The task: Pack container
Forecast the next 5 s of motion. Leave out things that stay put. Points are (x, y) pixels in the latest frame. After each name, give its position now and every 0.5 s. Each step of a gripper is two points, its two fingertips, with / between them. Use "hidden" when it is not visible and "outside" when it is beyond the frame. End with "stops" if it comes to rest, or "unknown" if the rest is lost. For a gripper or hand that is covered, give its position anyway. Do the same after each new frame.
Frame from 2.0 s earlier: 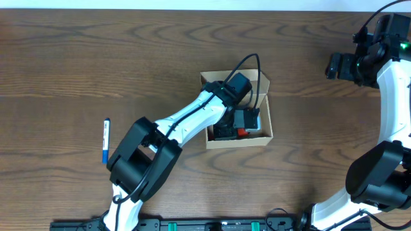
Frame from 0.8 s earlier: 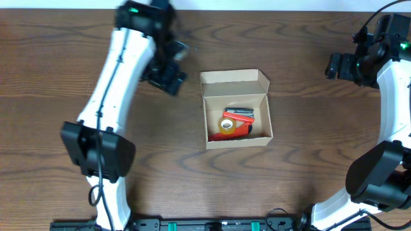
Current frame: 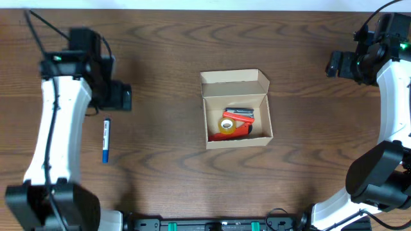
white marker with blue cap: (106, 141) (106, 141) (106, 141) (106, 141) (106, 141) (111, 141) (125, 130) (165, 105) (204, 91) hidden (229, 121)
robot's left gripper: (93, 105)/(127, 106) (94, 134)/(125, 131) (95, 141)/(124, 136) (97, 136)/(126, 135) (99, 140)/(127, 140) (109, 142)/(117, 141) (123, 141)/(124, 141) (163, 87)/(164, 88) (230, 100)/(230, 101) (238, 108)/(238, 109) (231, 117)/(231, 130)

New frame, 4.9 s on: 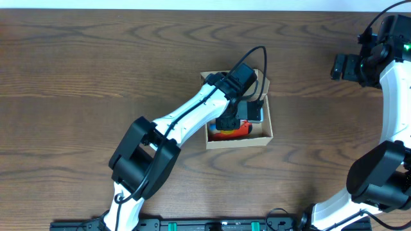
cardboard box with hinged lid: (236, 109) (236, 109) (236, 109) (236, 109) (236, 109) (236, 109) (236, 109) (236, 109) (236, 108) (235, 104) (234, 98)
robot's left gripper: (231, 117)/(231, 126) (230, 114)/(231, 133) (219, 77)/(229, 108) (146, 62)/(157, 65) (166, 84)/(166, 84) (177, 93)/(177, 93) (184, 90)/(184, 89) (191, 93)/(192, 93) (207, 95)/(208, 95) (208, 94)/(208, 94) (209, 87)/(209, 87)
robot's right gripper: (334, 72)/(367, 78) (334, 72)/(367, 78) (332, 73)/(364, 80) (322, 73)/(322, 73) (292, 88)/(292, 88) (271, 94)/(271, 94) (270, 94)/(270, 94) (270, 94)/(270, 94) (265, 92)/(265, 92) (258, 90)/(258, 90) (257, 88)/(257, 88)

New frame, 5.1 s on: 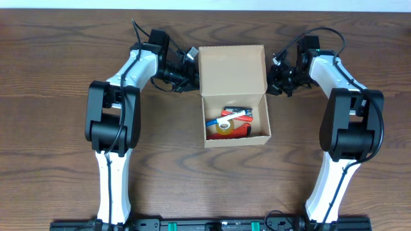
cardboard box with hinged lid: (234, 98) (235, 100) (236, 105) (236, 118) stops
robot's left gripper: (209, 86)/(209, 86) (209, 75)/(209, 75) (205, 76)/(206, 76) (202, 99)/(203, 99) (137, 71)/(167, 81) (114, 84)/(146, 88) (113, 125)/(145, 124) (114, 125)/(146, 124) (115, 125)/(146, 124) (99, 82)/(133, 84) (95, 97)/(129, 98)
robot's right gripper: (257, 88)/(257, 88) (258, 89)/(258, 89) (261, 90)/(261, 90) (267, 88)/(270, 89) (274, 70)/(288, 70) (271, 46)/(291, 48) (230, 106)/(250, 108) (231, 129)/(231, 129) (230, 126)/(232, 126) (278, 64)/(311, 72) (297, 93)/(327, 96)

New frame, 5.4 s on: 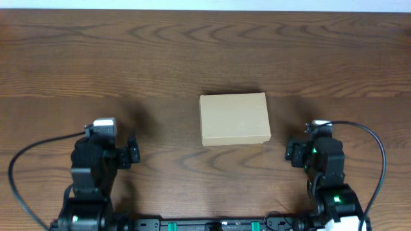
robot's left gripper: (97, 132)/(132, 132) (96, 135)/(131, 134) (101, 156)/(134, 155) (102, 164)/(135, 163) (102, 164)/(135, 163) (102, 164)/(135, 163) (102, 164)/(135, 163) (102, 164)/(135, 163) (102, 164)/(135, 163) (104, 148)/(137, 149) (95, 134)/(130, 133)
robot's right gripper: (291, 136)/(320, 138) (289, 137)/(322, 139) (289, 139)/(322, 140) (292, 128)/(326, 130) (294, 123)/(329, 124) (286, 130)/(322, 127) stops

